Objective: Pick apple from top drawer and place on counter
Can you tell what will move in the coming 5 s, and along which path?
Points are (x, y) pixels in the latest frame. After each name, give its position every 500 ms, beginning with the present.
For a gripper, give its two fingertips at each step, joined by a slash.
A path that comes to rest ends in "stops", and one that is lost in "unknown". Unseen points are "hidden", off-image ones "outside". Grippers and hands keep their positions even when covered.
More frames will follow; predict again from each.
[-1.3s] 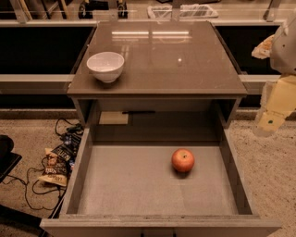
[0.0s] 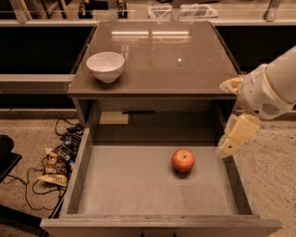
red apple: (183, 161) (183, 161) (183, 161) (183, 161) (183, 161) (183, 161) (183, 159) (181, 157) (176, 128) (171, 92) (168, 79)
robot gripper: (221, 153)/(221, 87) (189, 155)/(196, 97) (179, 156)/(187, 101) (178, 155)/(187, 101) (179, 164)/(186, 112) (181, 176)/(185, 125) (179, 176)/(182, 137) (175, 172)/(177, 145) (170, 144)/(172, 117) (166, 108)/(169, 81) (163, 91)/(167, 68)

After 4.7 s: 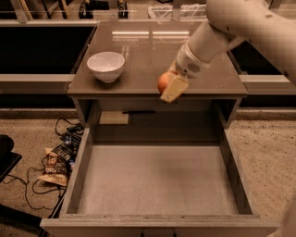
red apple: (170, 83) (171, 71) (180, 47) (188, 51) (195, 56) (194, 62) stops
robot gripper: (165, 99)/(168, 73) (165, 83)/(170, 60) (172, 57)/(178, 39) (178, 60)/(184, 43) (184, 63)/(190, 47) (182, 69)/(188, 54) (182, 69)/(188, 54) (180, 71)/(187, 52) (178, 74)/(186, 51) (179, 71)/(192, 42) (190, 60)/(206, 27)

